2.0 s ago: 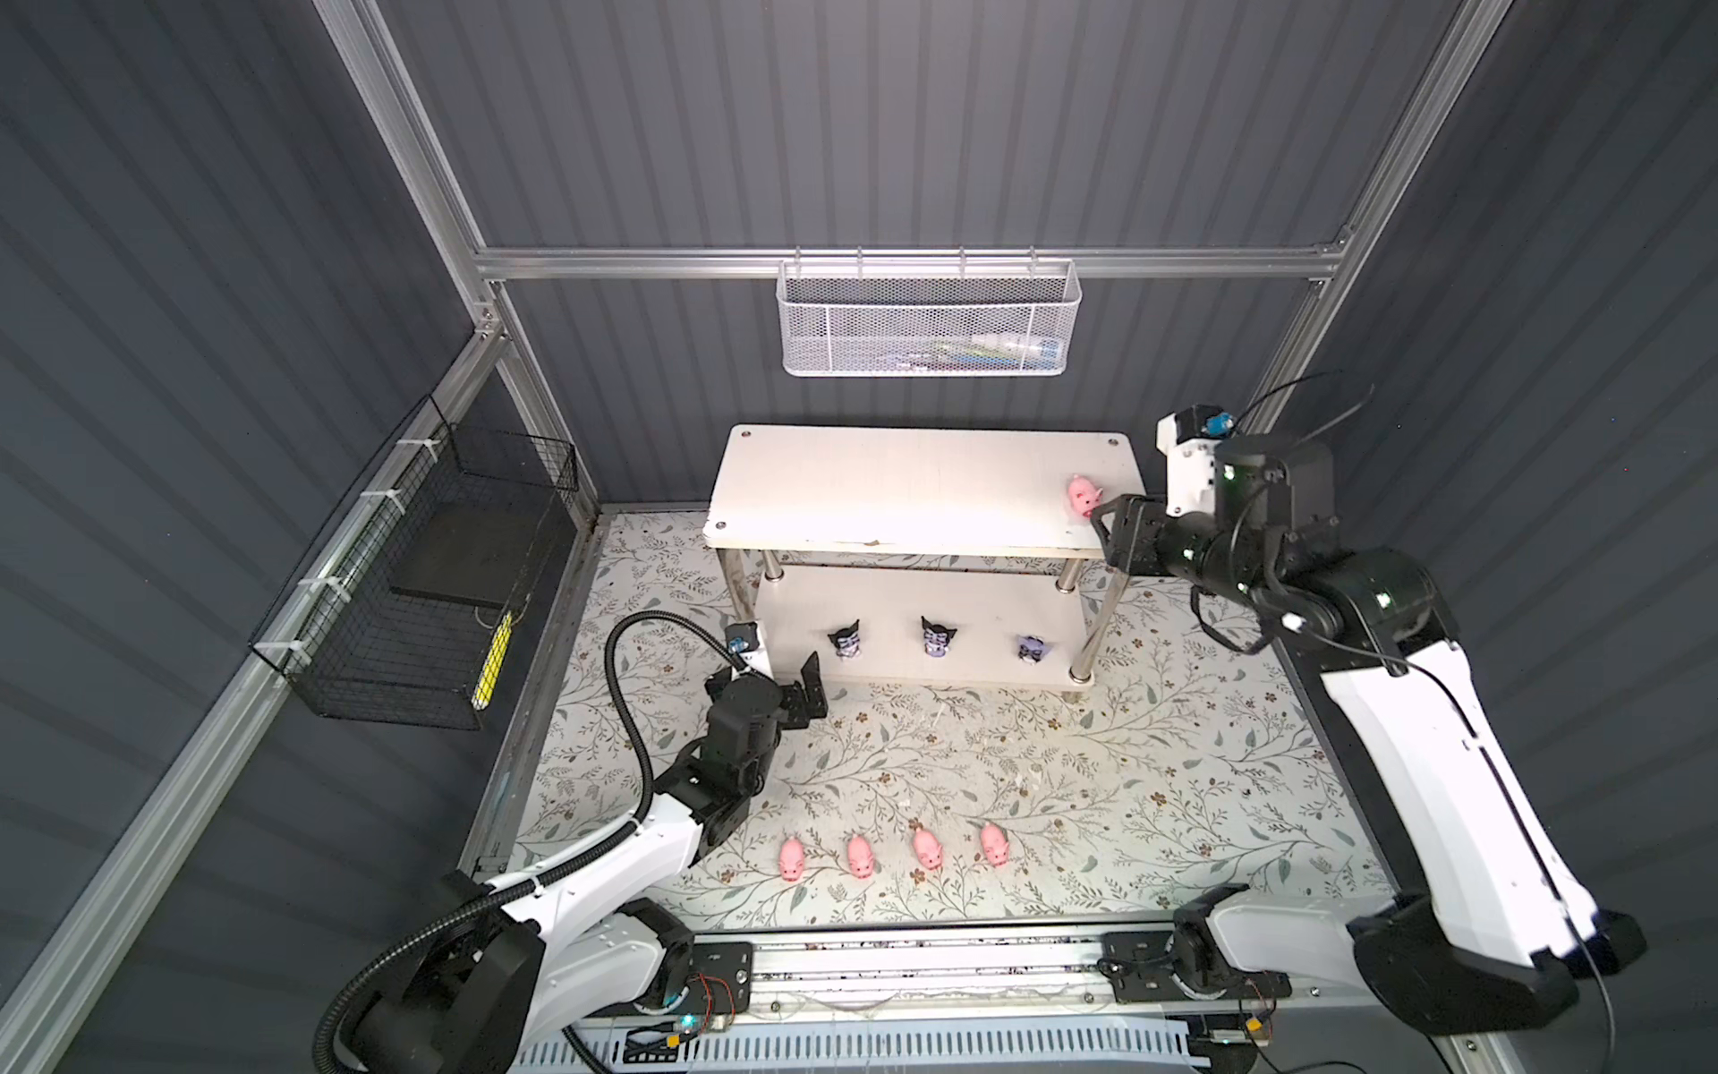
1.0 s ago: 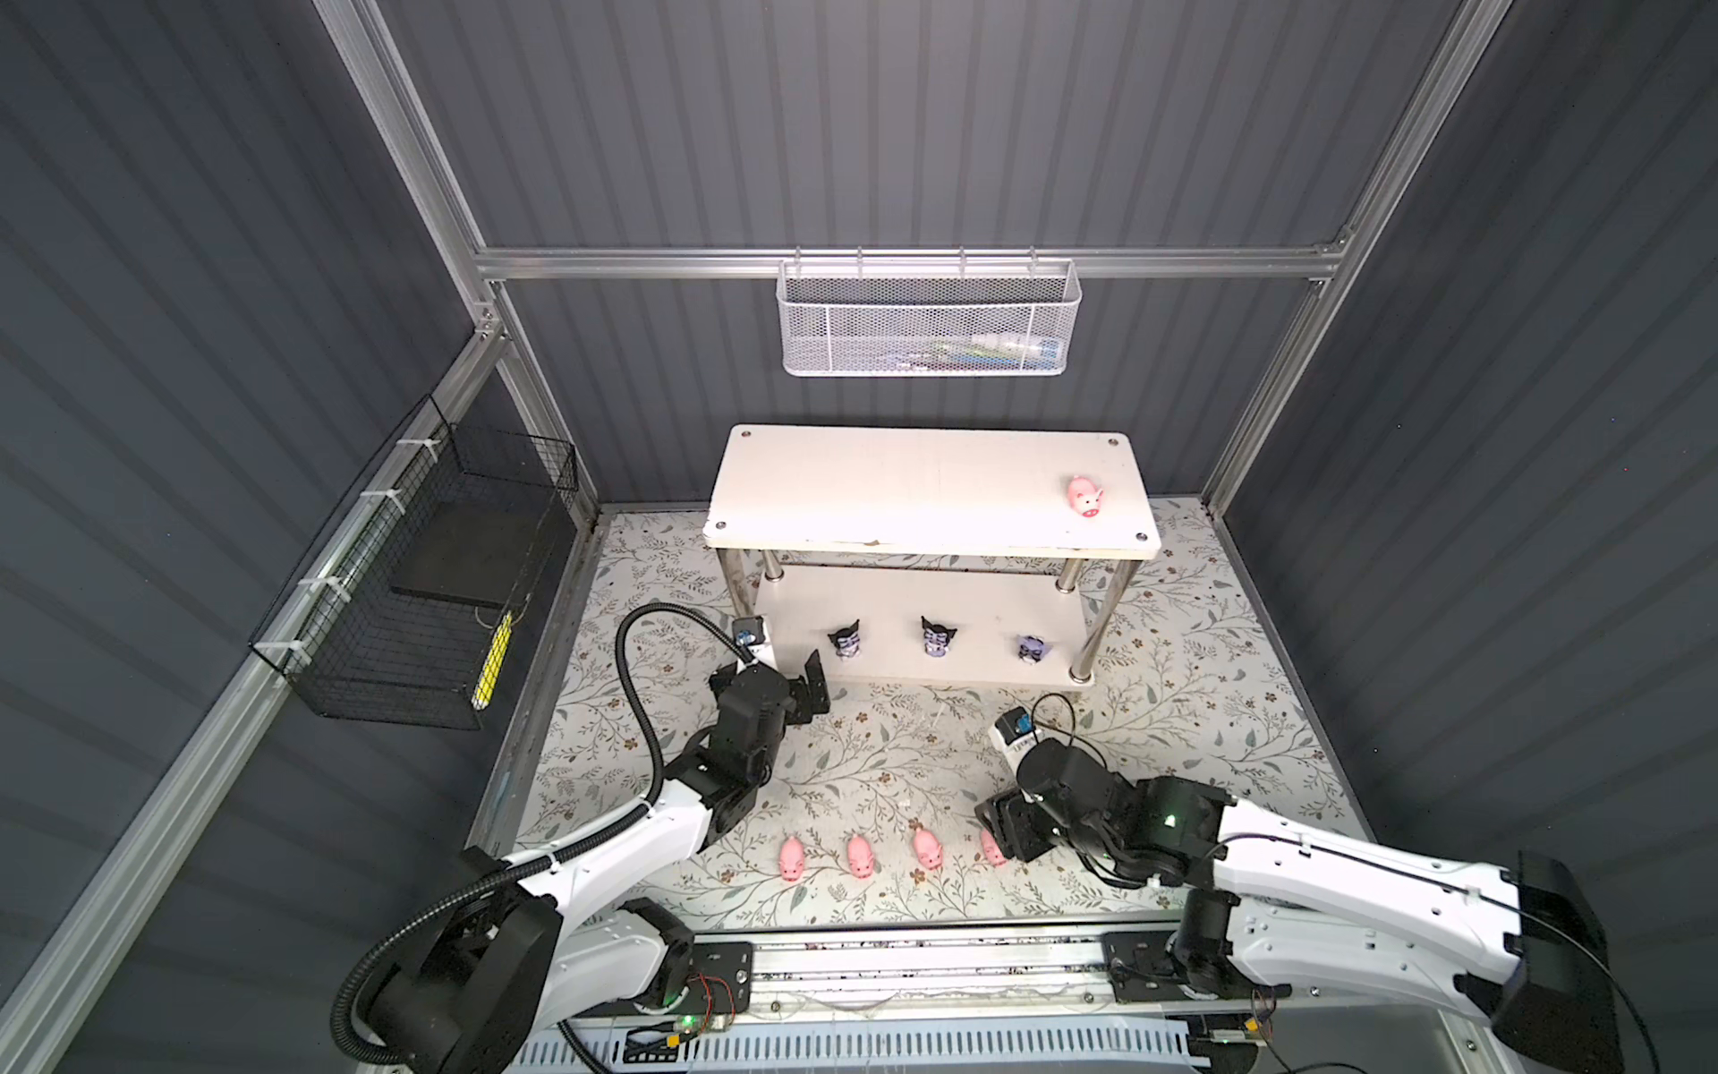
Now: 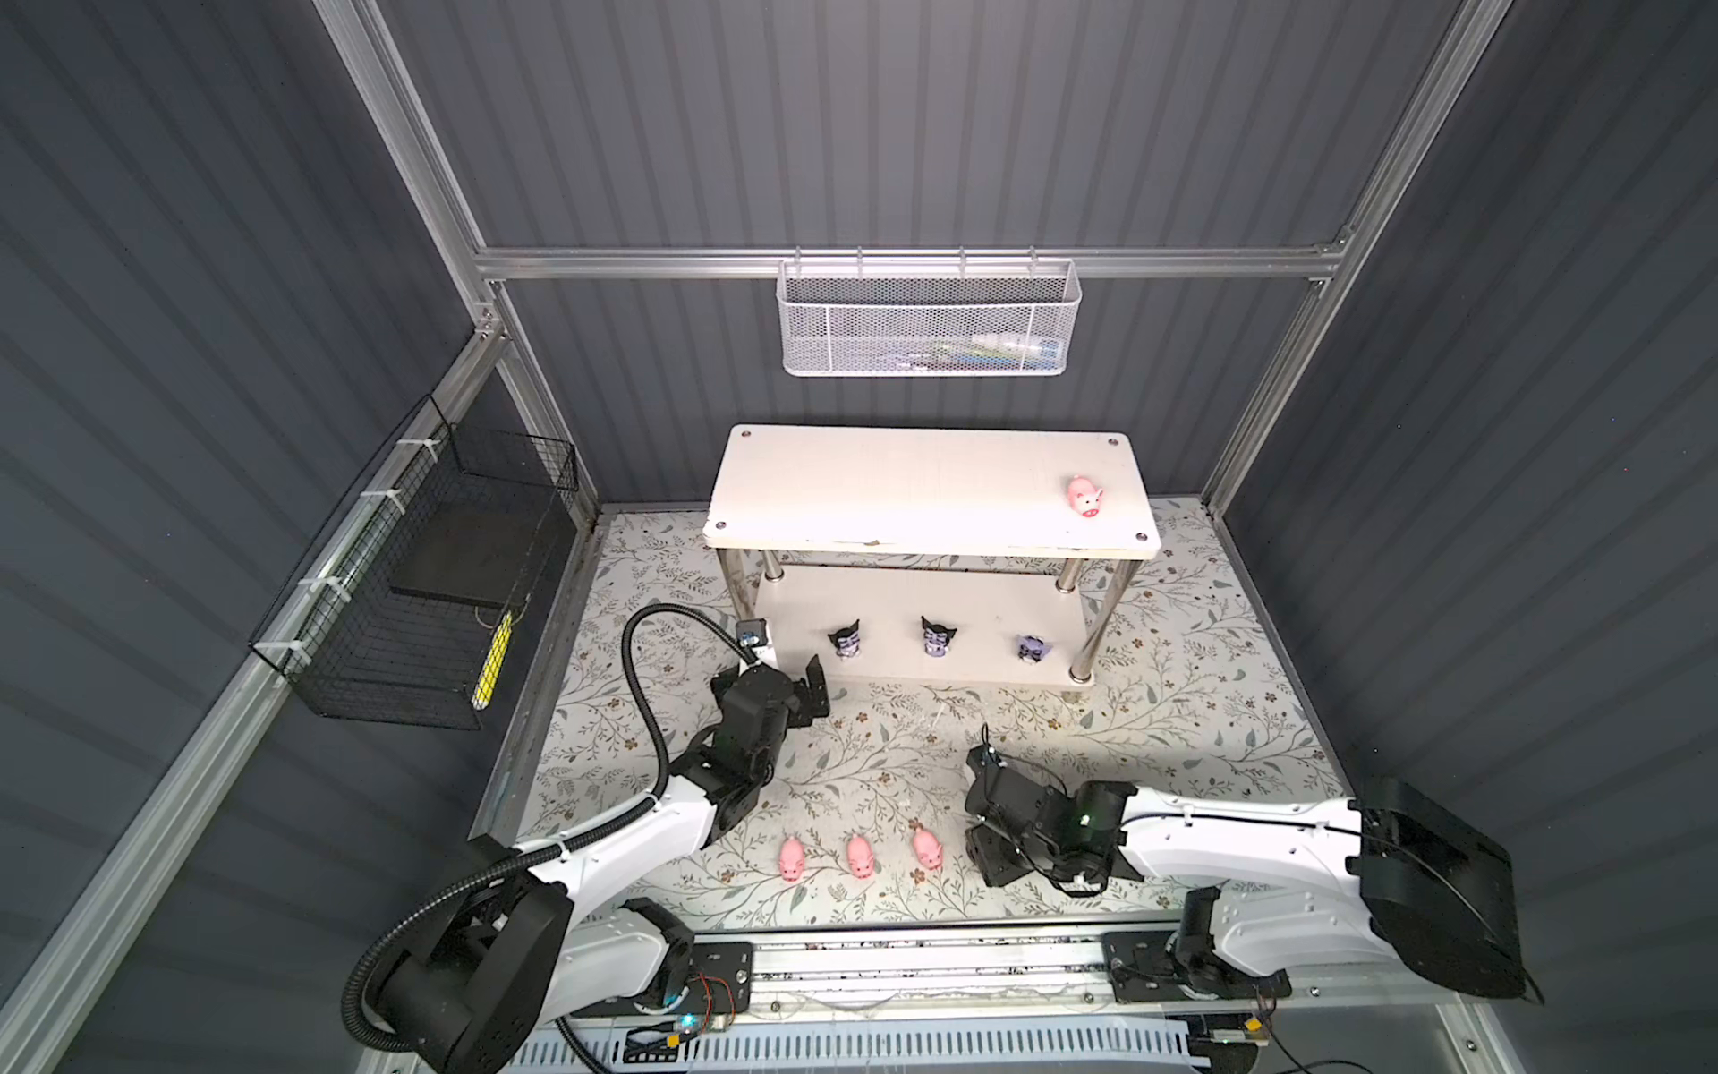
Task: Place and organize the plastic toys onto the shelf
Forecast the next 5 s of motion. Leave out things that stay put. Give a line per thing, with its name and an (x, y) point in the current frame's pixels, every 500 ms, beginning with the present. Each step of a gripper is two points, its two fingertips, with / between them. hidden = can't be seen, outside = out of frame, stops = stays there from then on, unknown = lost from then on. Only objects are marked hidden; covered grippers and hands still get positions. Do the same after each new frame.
pink pig toy: hidden hidden hidden (1039, 542) hidden hidden hidden hidden (1031, 499) stops
right gripper: (980, 854)/(1001, 832) (981, 840)/(1003, 819) (987, 764)/(1010, 744) (1016, 604)/(1040, 584) (1025, 538)/(1049, 516) (1019, 514)/(1044, 493) (1016, 509)/(1040, 484) (1017, 517)/(1037, 478) (1053, 539)/(1041, 492) (1003, 686)/(1026, 647) (950, 816)/(959, 776)

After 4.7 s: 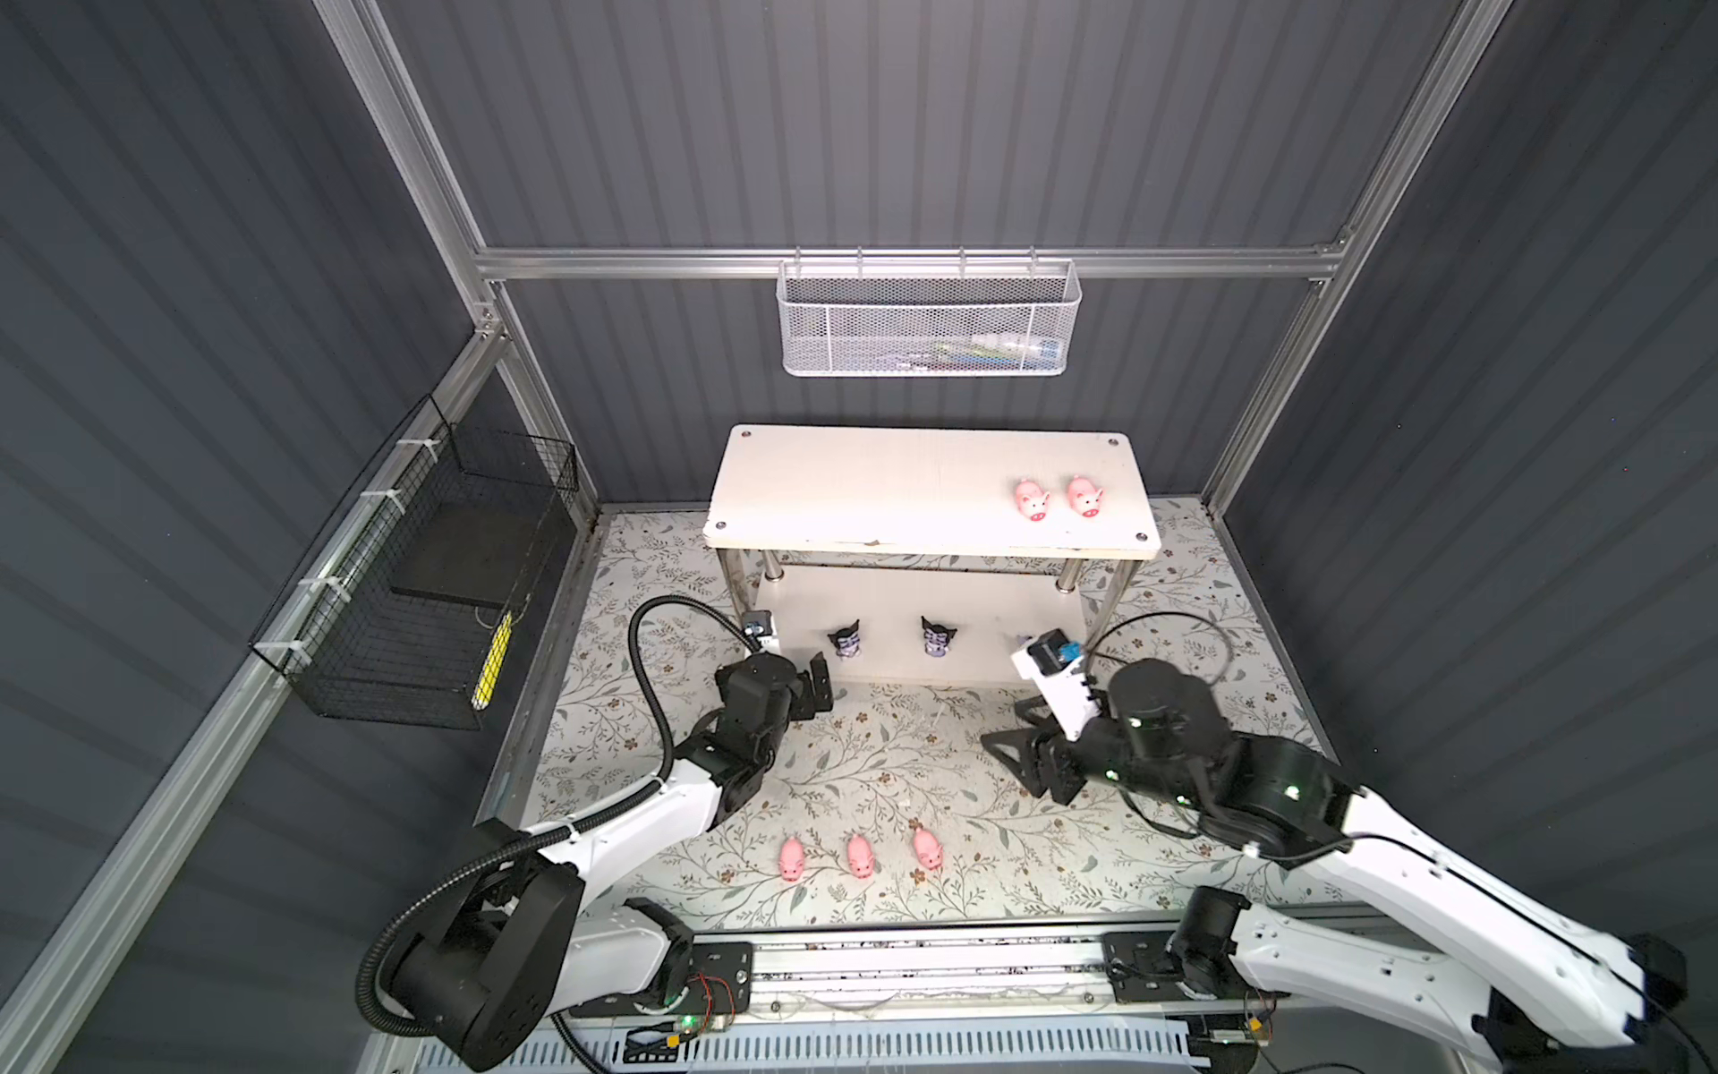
pink pig toy: (926, 848) (926, 848) hidden hidden hidden hidden hidden hidden (964, 538) (974, 494) hidden
right gripper: (983, 741)/(1020, 706) (934, 854)/(929, 811) (907, 851)/(942, 832) (910, 854)/(942, 838) (910, 851)/(940, 838) (910, 851)/(940, 838) (912, 831)/(940, 816) (924, 711)/(949, 692) (951, 548)/(977, 527) (962, 505)/(987, 484) (954, 507)/(978, 486)

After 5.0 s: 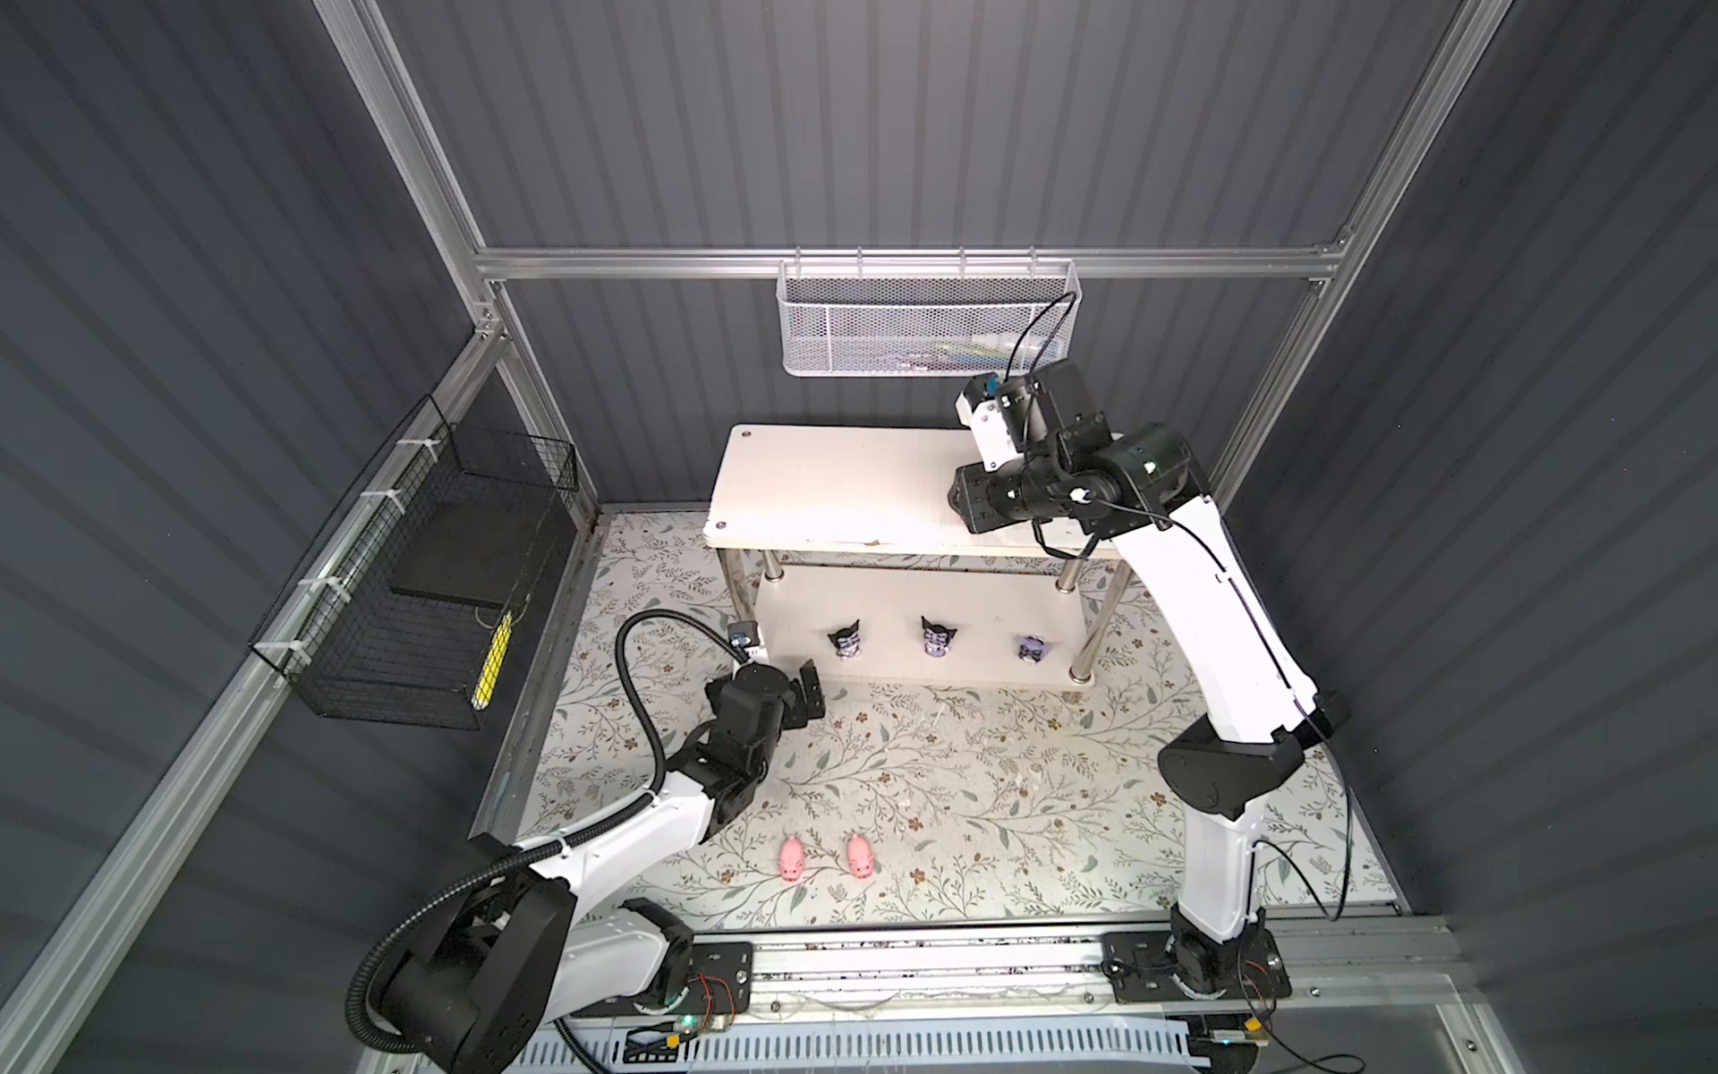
left gripper: (754, 652)/(811, 658) (754, 652)/(811, 658) (755, 656)/(811, 661) (757, 658)/(813, 663) (758, 666)/(814, 672) (761, 699)/(815, 706) (762, 753)/(814, 760) (764, 816)/(812, 822) (771, 850)/(816, 855) (774, 854)/(812, 859) (786, 821)/(813, 824)
right gripper: (953, 507)/(977, 486) (948, 507)/(972, 486) (946, 509)/(971, 484) (952, 515)/(968, 479) (979, 558)/(973, 519) (978, 696)/(999, 662) (962, 767)/(994, 737) (942, 787)/(974, 761) (939, 789)/(971, 765) stops

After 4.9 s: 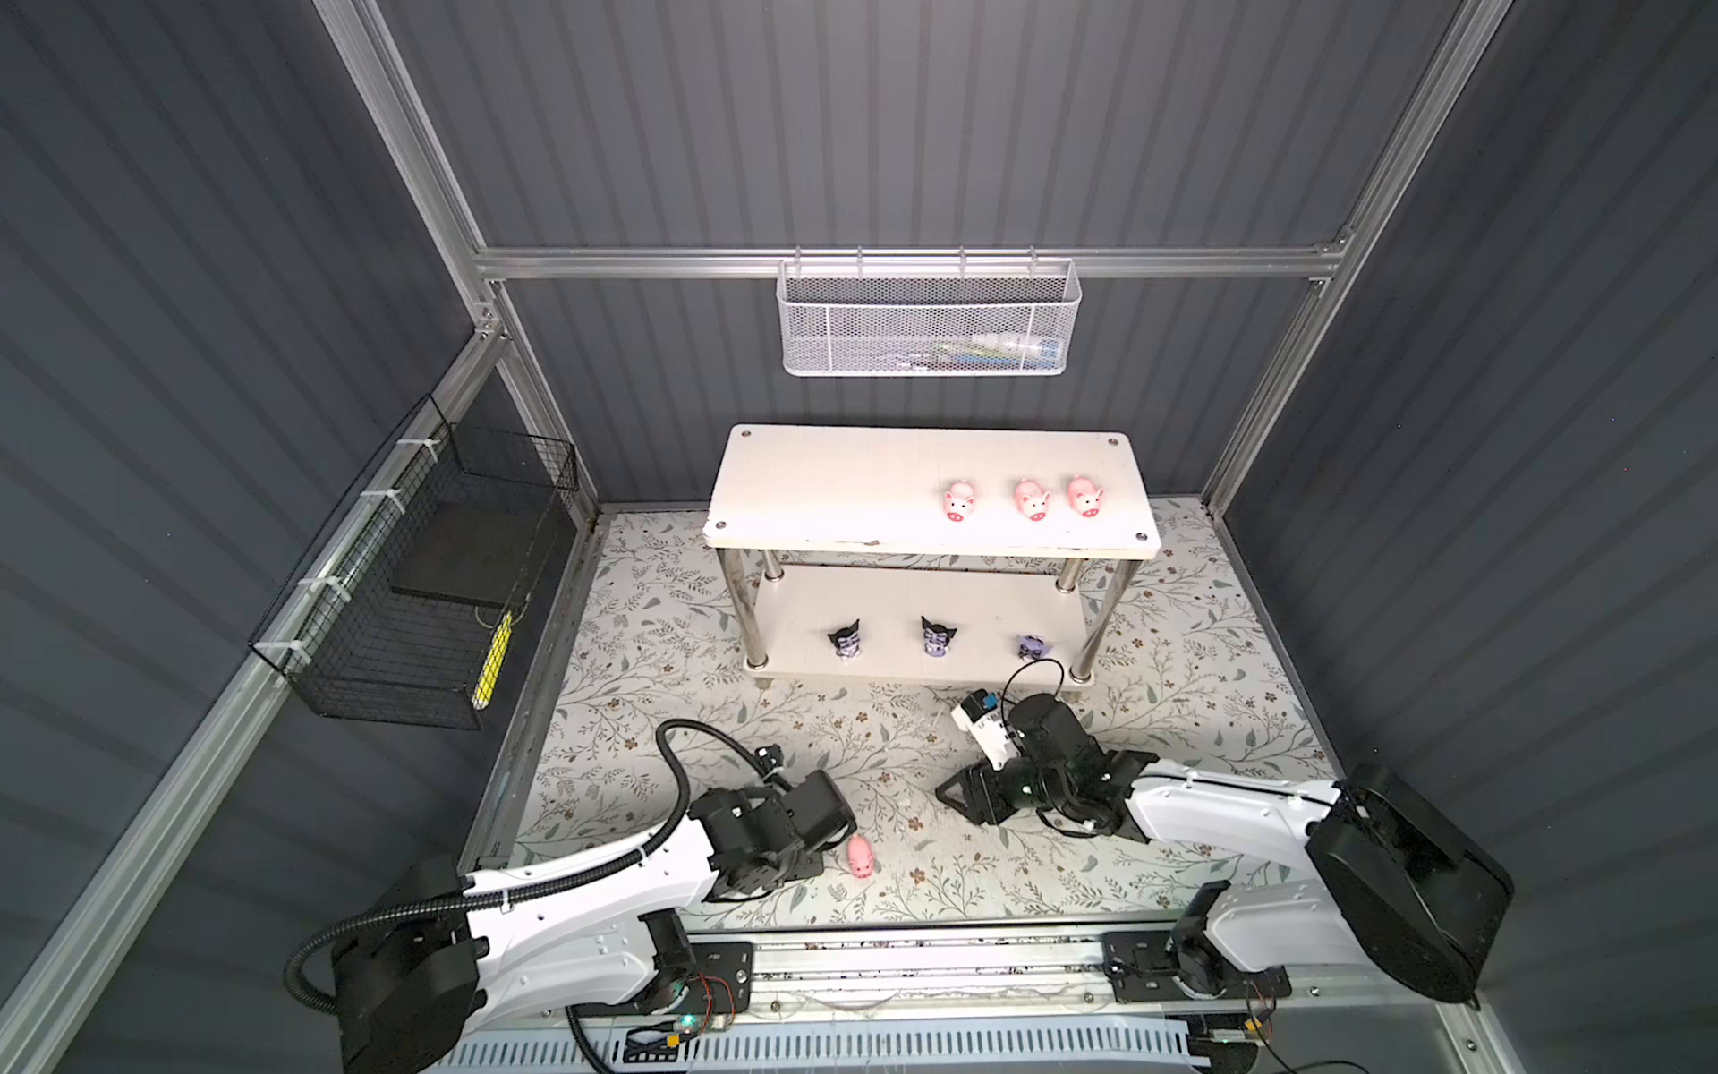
left gripper: (778, 854)/(805, 857) (817, 690)/(846, 695) (839, 565)/(869, 570) (844, 501)/(873, 506) (849, 485)/(878, 490) (859, 483)/(889, 489) (850, 481)/(897, 486) (811, 468)/(867, 476) (744, 593)/(797, 601) (797, 752)/(848, 757) (835, 824)/(886, 832)
right gripper: (934, 795)/(964, 773) (932, 795)/(959, 773) (930, 795)/(955, 771) (925, 791)/(951, 767) (922, 789)/(949, 765) (921, 789)/(948, 765) (921, 789)/(948, 765) (925, 784)/(953, 760) (948, 757)/(980, 736) (958, 749)/(988, 733) (961, 752)/(991, 736)

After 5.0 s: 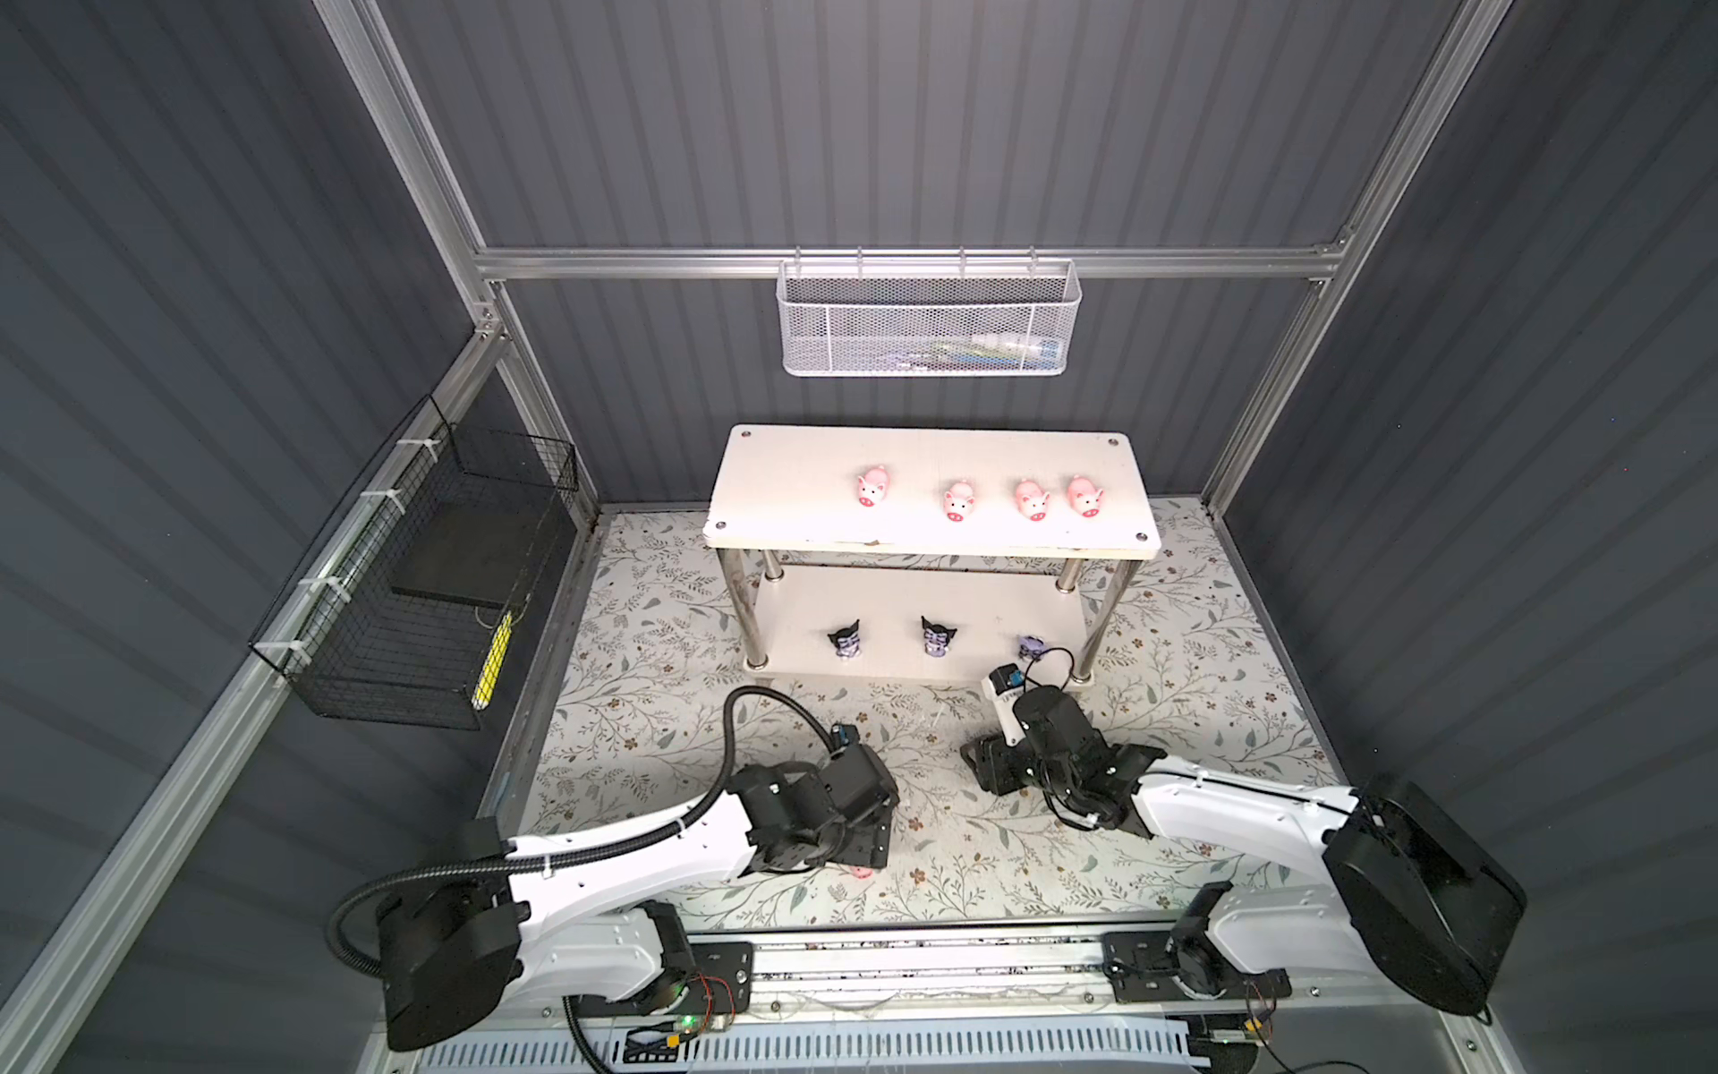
left gripper: (835, 824)/(886, 832) (837, 847)/(886, 852) (846, 851)/(875, 857) (846, 851)/(875, 857) (835, 838)/(864, 843) (803, 695)/(832, 701) (787, 580)/(816, 585) (765, 499)/(795, 505) (778, 486)/(808, 491) (770, 475)/(800, 481) (762, 473)/(805, 481)

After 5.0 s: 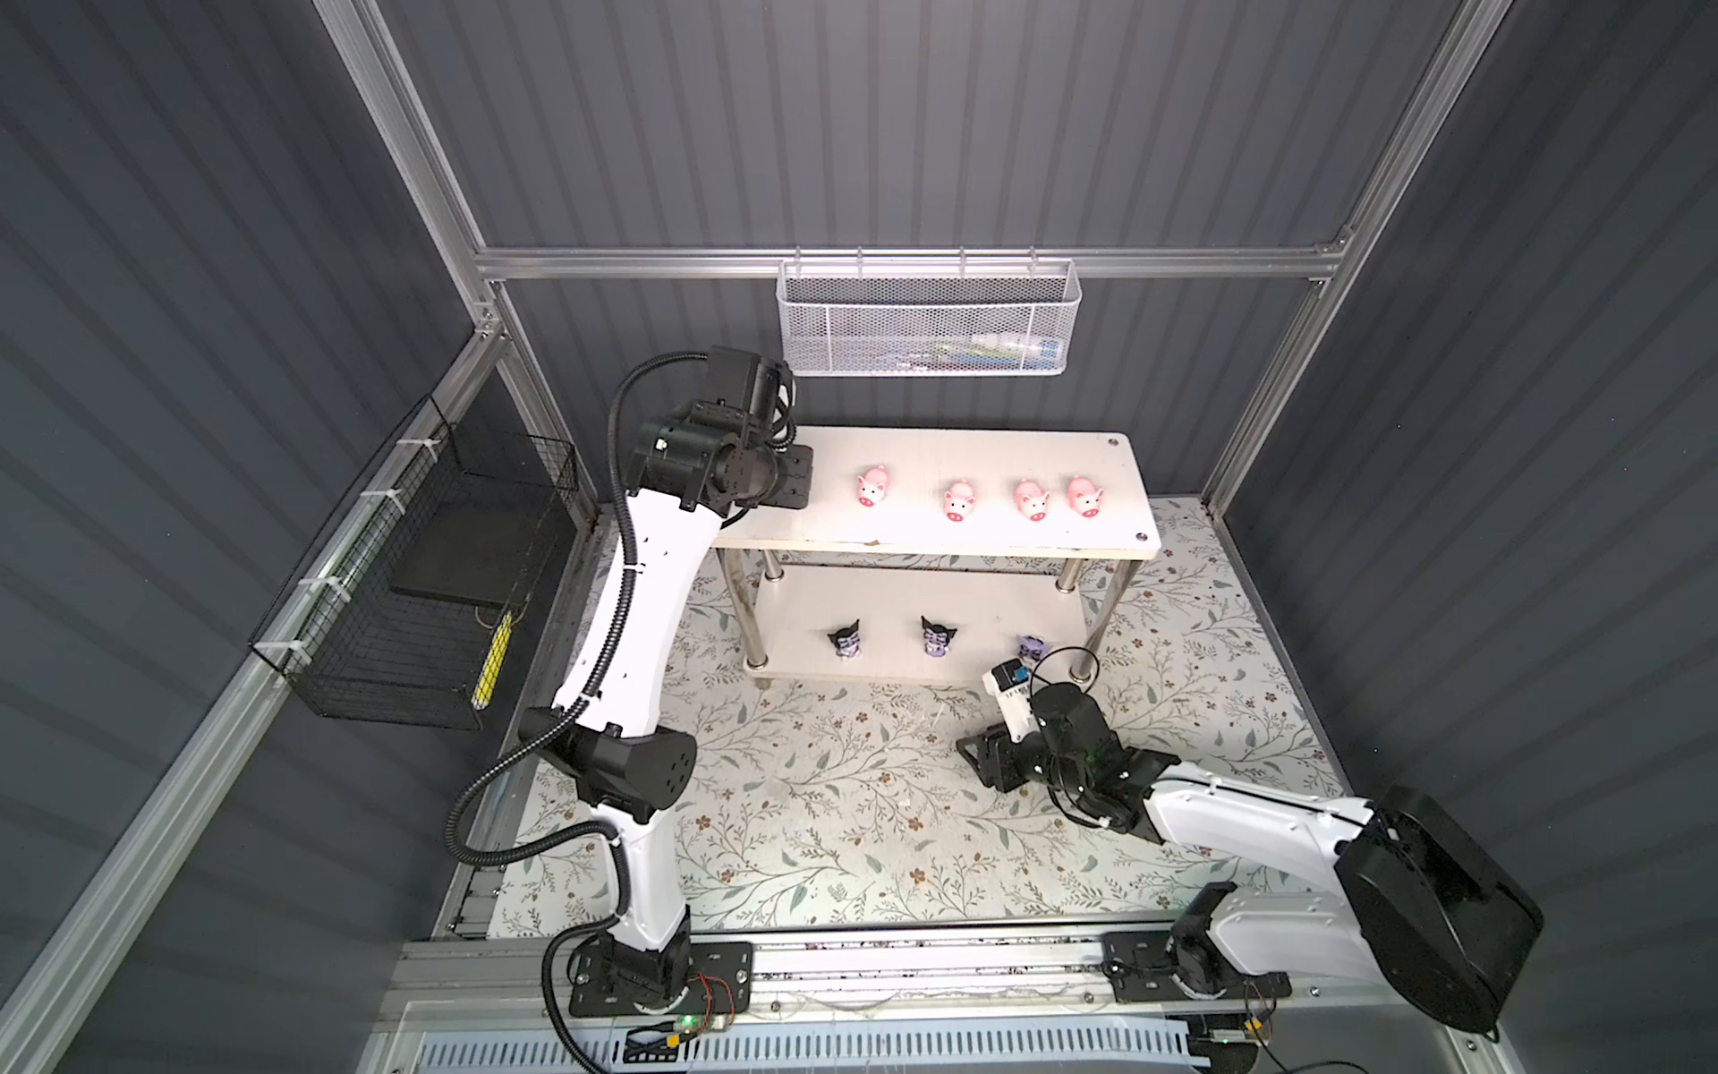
left gripper: (762, 473)/(805, 481) (754, 443)/(808, 451) (683, 508)/(738, 515) (654, 632)/(707, 637) (643, 647)/(696, 652) (644, 648)/(695, 653) (664, 649)/(715, 655) stops
right gripper: (956, 744)/(985, 728) (958, 744)/(988, 728) (991, 719)/(1026, 703) (1063, 702)/(1090, 685) (1122, 700)/(1125, 663) (1133, 686)/(1138, 648) (1133, 676)/(1139, 638) (1133, 657)/(1142, 620) (1127, 662)/(1137, 624) stops

